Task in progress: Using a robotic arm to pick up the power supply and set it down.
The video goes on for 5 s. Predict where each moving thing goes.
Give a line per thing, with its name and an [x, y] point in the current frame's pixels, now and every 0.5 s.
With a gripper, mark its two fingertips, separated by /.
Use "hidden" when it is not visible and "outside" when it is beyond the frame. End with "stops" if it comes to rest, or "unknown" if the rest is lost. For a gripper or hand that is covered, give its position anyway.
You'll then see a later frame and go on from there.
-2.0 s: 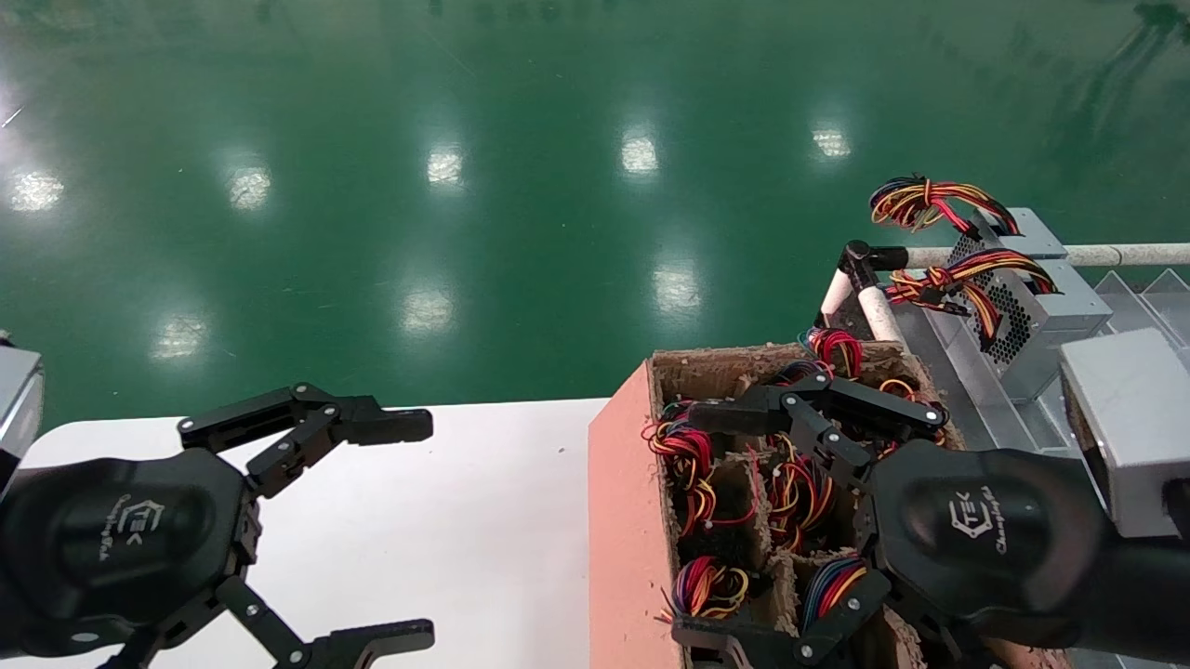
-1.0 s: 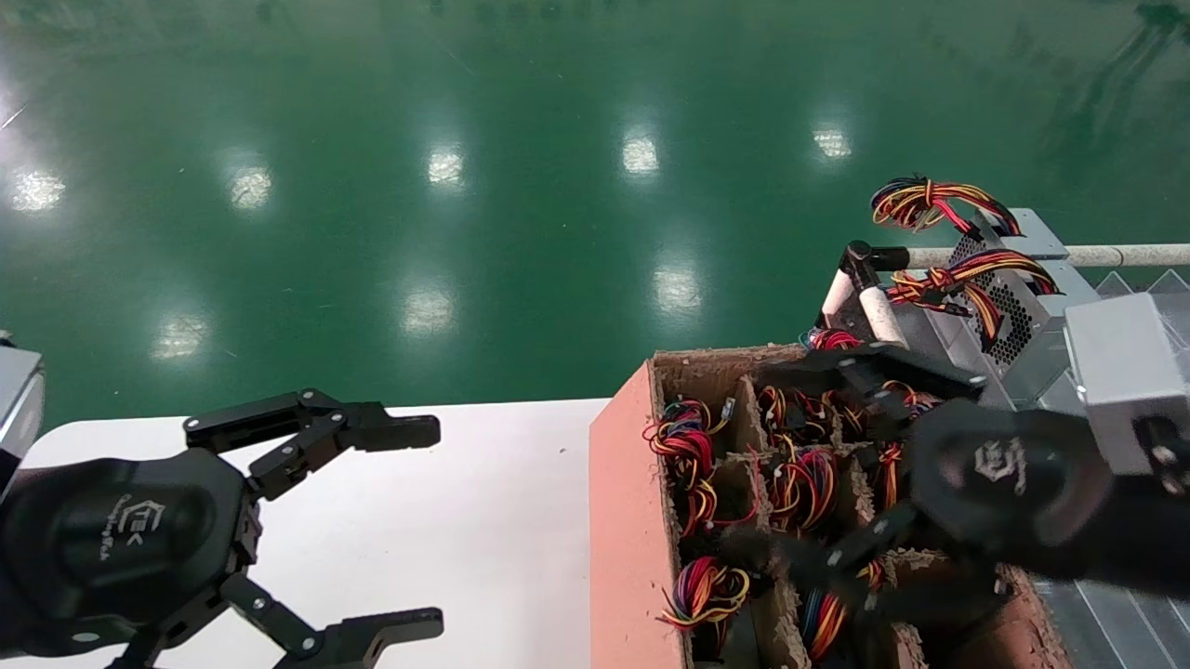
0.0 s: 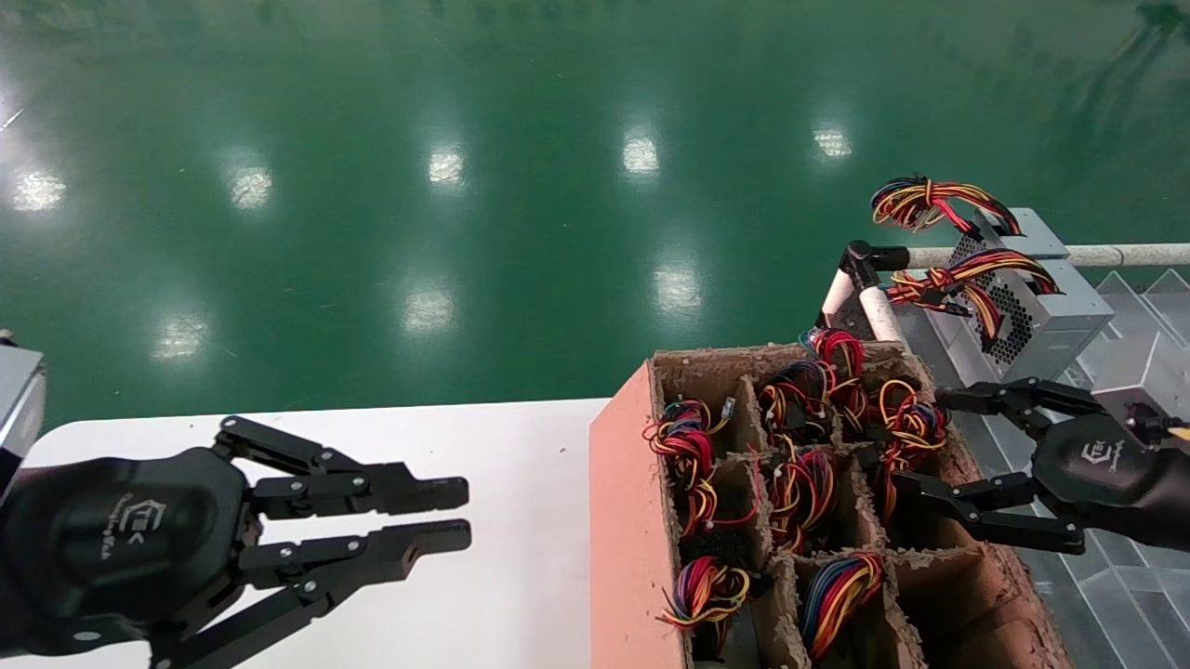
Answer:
grey power supply with cable bundle: [900, 489] [900, 489] [897, 489] [899, 478] [892, 342] [881, 175] [913, 182] [945, 190] [964, 211] [974, 239] [961, 255]
robot's right gripper: [914, 493]/[945, 425] [908, 482]/[928, 441] [904, 466]/[912, 451] [930, 404]/[934, 395] [1044, 161]/[1053, 149] outside outside [1129, 22]/[1140, 18] [1141, 58]/[1151, 52] [1124, 96]/[1133, 90] [1089, 111]/[1098, 107]

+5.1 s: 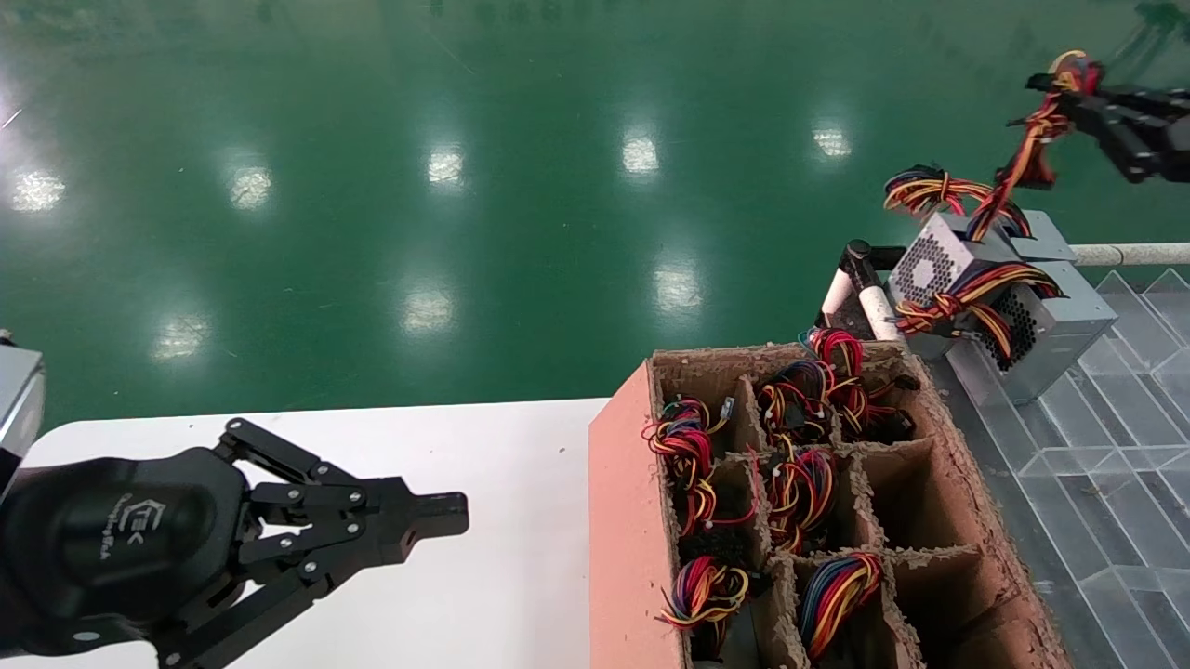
grey power supply with cable bundle: [956, 256] [937, 256] [927, 261] stops
robot's left gripper: [467, 525]/[467, 515] [468, 525]/[467, 515] [468, 525]/[467, 515] [468, 525]/[467, 515] [468, 525]/[467, 515] [468, 525]/[467, 515] [468, 525]/[467, 515] [467, 527]/[467, 513] [465, 550]/[464, 492] [450, 599]/[448, 455] [432, 631]/[433, 436]
robot's right gripper: [1077, 115]/[1085, 110] [1025, 127]/[1032, 123] [959, 167]/[966, 163] [944, 169]/[957, 158] [936, 152]/[971, 114] [926, 163]/[979, 89] [882, 228]/[930, 142] [822, 324]/[856, 227] [757, 487]/[772, 358] outside/[716, 487] [719, 655]/[720, 477]

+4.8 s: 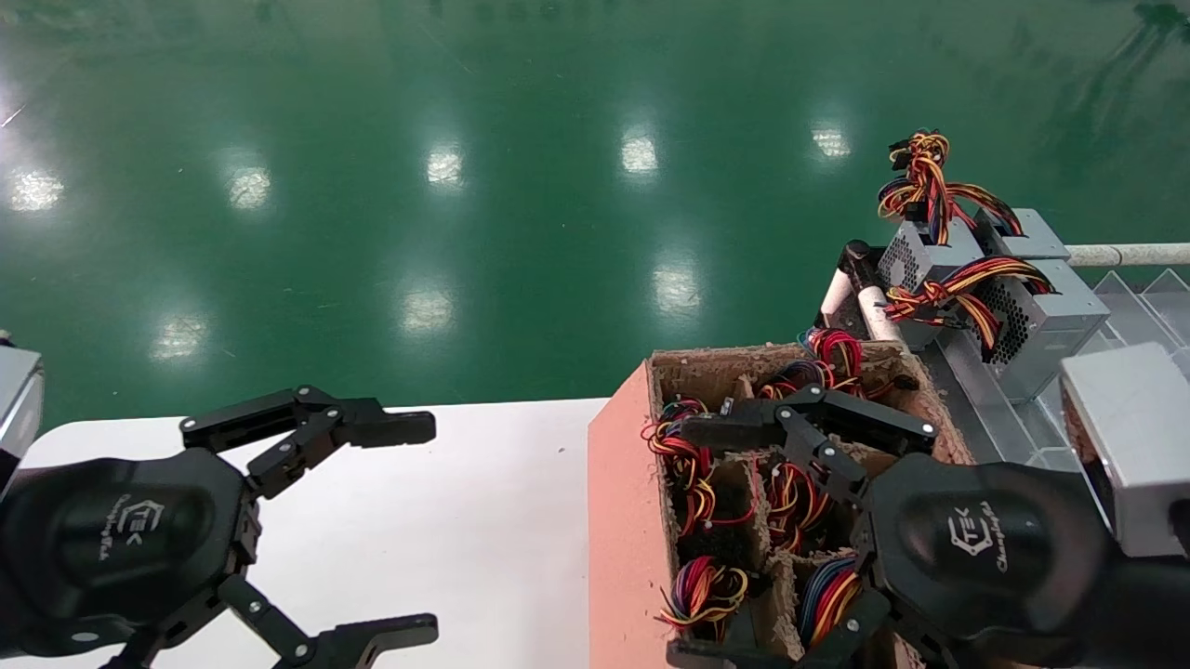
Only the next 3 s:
robot's right gripper: [718, 666]/[718, 484] [721, 646]/[722, 472] stops

